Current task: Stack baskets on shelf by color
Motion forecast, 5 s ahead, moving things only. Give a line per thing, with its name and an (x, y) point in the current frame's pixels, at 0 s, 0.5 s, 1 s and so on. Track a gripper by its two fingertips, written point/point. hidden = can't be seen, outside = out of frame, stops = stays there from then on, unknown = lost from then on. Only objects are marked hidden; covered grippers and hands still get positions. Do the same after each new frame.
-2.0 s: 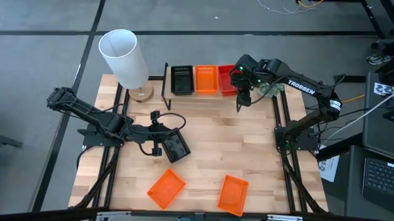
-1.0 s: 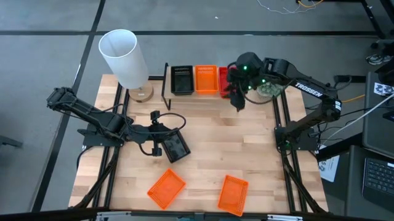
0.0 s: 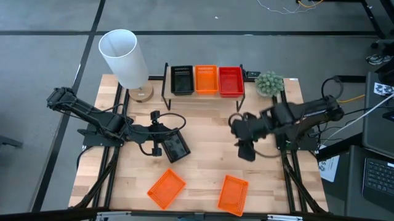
orange plastic basket: (233, 195) (233, 195) (233, 195) (233, 195) (238, 186) (232, 155) (232, 155) (232, 155) (235, 154) (226, 120) (215, 89)
robot's right gripper: (235, 146)/(236, 138) (229, 179)/(230, 172) (230, 185)/(230, 179) (233, 197)/(233, 191) (234, 179)/(234, 174) (224, 145)/(226, 140) (233, 175)/(233, 169) (241, 169)/(241, 164) (239, 168)/(239, 166) (223, 150)/(223, 150) (215, 98)/(215, 97)

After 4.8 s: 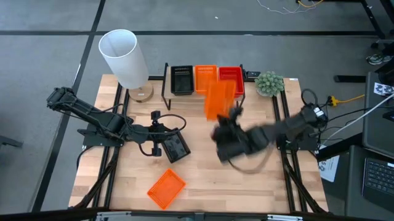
orange plastic basket: (220, 99) (207, 72) (207, 75) (207, 77) stops
black plastic basket: (175, 145) (175, 145) (175, 145) (175, 145) (175, 145) (175, 145) (175, 145) (175, 145) (175, 145) (178, 130) (176, 94)
robot's left gripper: (175, 131)/(175, 133) (175, 131)/(175, 133) (175, 131)/(175, 133) (175, 131)/(175, 133) (175, 131)/(175, 133) (175, 131)/(175, 133) (175, 136)/(175, 137) (176, 131)/(176, 133) (169, 128)/(169, 130) (162, 131)/(162, 133) (161, 132)/(162, 134)
robot's right gripper: (218, 116)/(218, 116) (209, 88)/(209, 88) (209, 87)/(209, 87) (210, 88)/(210, 86) (208, 90)/(208, 85) (201, 125)/(201, 120) (198, 159)/(197, 154) (181, 164)/(180, 159) (183, 158)/(182, 156) (184, 154)/(184, 154) (182, 105)/(182, 105)

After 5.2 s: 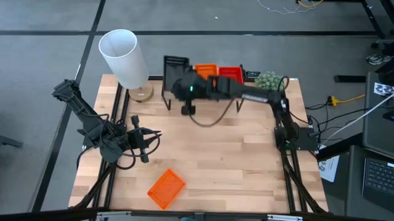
black plastic basket: (176, 74) (180, 74) (183, 74) (183, 76) (183, 79) stops
robot's right gripper: (177, 91)/(177, 91) (185, 88)/(185, 88) (184, 88)/(184, 88) (185, 88)/(185, 88) (186, 89)/(186, 86) (181, 93)/(182, 88) (180, 86)/(181, 80) (180, 88)/(181, 83) (177, 87)/(178, 82) (171, 87)/(172, 82) (175, 87)/(176, 82)

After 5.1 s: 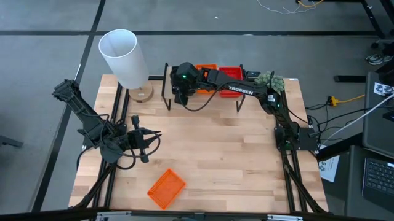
robot's right gripper: (174, 87)/(175, 82) (173, 83)/(175, 78) (173, 87)/(174, 82) (173, 83)/(175, 78) (172, 87)/(174, 82) (175, 83)/(177, 78) (203, 86)/(205, 81) (200, 87)/(201, 83) (196, 85)/(198, 80) (196, 87)/(198, 82) (195, 82)/(198, 78)

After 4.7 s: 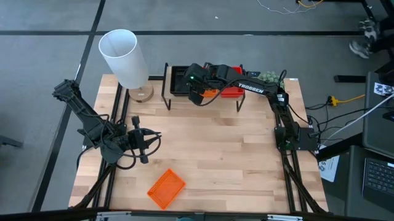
robot's left gripper: (161, 133)/(162, 135) (161, 133)/(162, 135) (162, 133)/(162, 135) (164, 129)/(164, 131) (176, 108)/(177, 110) (186, 82)/(187, 83) (189, 80)/(189, 81) (175, 80)/(175, 81) (173, 77)/(174, 79) (172, 73)/(173, 74) (170, 72)/(171, 73)
robot's right gripper: (196, 85)/(198, 81) (185, 83)/(187, 78) (176, 81)/(178, 77) (205, 89)/(207, 84) (238, 104)/(240, 98) (241, 126)/(243, 122) (234, 142)/(236, 137) (234, 147)/(235, 143) stops

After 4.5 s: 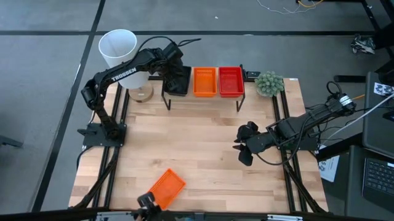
robot's left gripper: (172, 73)/(173, 74) (170, 72)/(171, 73) (177, 81)/(178, 82) (179, 87)/(180, 89) (184, 87)/(184, 89) (187, 84)/(188, 86) (182, 81)/(183, 83) (178, 97)/(178, 99) (177, 95)/(178, 97) (178, 99)/(178, 101) (176, 96)/(176, 98)

